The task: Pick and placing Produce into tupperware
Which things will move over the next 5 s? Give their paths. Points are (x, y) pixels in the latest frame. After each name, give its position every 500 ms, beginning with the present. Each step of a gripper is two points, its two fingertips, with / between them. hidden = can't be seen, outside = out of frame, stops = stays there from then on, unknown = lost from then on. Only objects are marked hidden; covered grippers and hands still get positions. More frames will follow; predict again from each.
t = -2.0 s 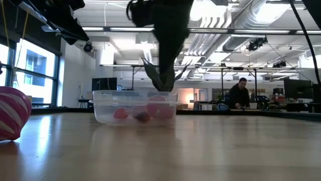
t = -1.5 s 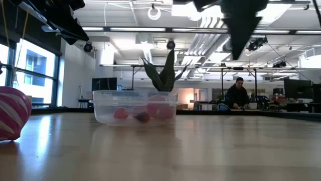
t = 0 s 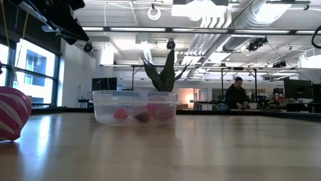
red strawberry: hidden hidden hidden hidden hidden hidden hidden (192, 19) (163, 45) (123, 82) (121, 94)
robot's right gripper: outside outside outside outside outside outside outside (220, 12)/(224, 21) (149, 47)/(151, 54) (121, 93)/(124, 95) (120, 114)/(123, 113)

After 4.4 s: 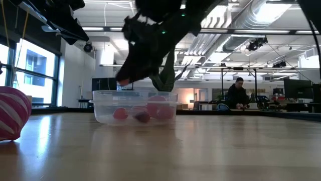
red strawberry: (124, 80) (122, 92) (120, 104) (117, 112) stops
robot's right gripper: (118, 80)/(122, 84) (119, 110)/(122, 110) (120, 115)/(124, 114) (121, 113)/(125, 111) (162, 87)/(163, 84) (219, 75)/(217, 71) outside outside outside outside outside

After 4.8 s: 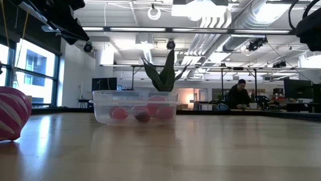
green bell pepper: hidden hidden hidden hidden hidden hidden hidden (274, 67) (166, 26) (139, 61) (131, 82)
robot's right gripper: outside outside outside outside outside outside outside (253, 63)/(269, 73) (157, 19)/(167, 33) (129, 65)/(137, 76) (126, 93)/(134, 96)

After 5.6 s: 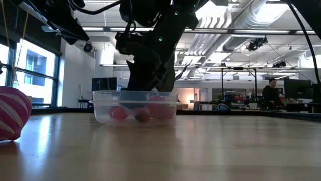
green bell pepper: (132, 100) (134, 101) (133, 104) (132, 107) stops
robot's right gripper: (128, 102)/(134, 102) (130, 104)/(136, 102) (130, 104)/(138, 102) (123, 86)/(130, 84) (144, 46)/(150, 47) (189, 63)/(192, 57) (237, 66)/(241, 63) (216, 64)/(219, 68) (226, 44)/(225, 47) (236, 35)/(236, 37) (236, 35)/(235, 36)

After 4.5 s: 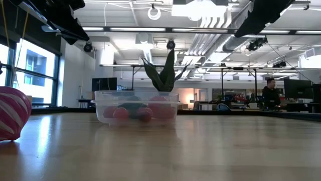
robot's left gripper: (89, 40)/(88, 38) (89, 40)/(88, 38) (103, 23)/(102, 21) (105, 26)/(106, 24) (111, 44)/(112, 43) (130, 53)/(132, 52) (137, 81)/(143, 80) (134, 88)/(144, 87) (134, 92)/(145, 91) (135, 104)/(146, 104) (136, 104)/(148, 104)

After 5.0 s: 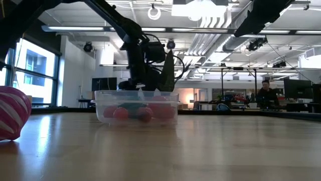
orange: hidden hidden hidden hidden hidden hidden (140, 84) (138, 60) (135, 47) (138, 59) (151, 74)
robot's left gripper: (136, 104)/(148, 104) (135, 104)/(146, 105) (135, 105)/(145, 106) (136, 106)/(143, 106) (137, 104)/(144, 104) (140, 97)/(147, 97) (136, 85)/(142, 84) (135, 61)/(141, 59) (136, 42)/(139, 38) (139, 71)/(142, 67) (156, 77)/(158, 71)

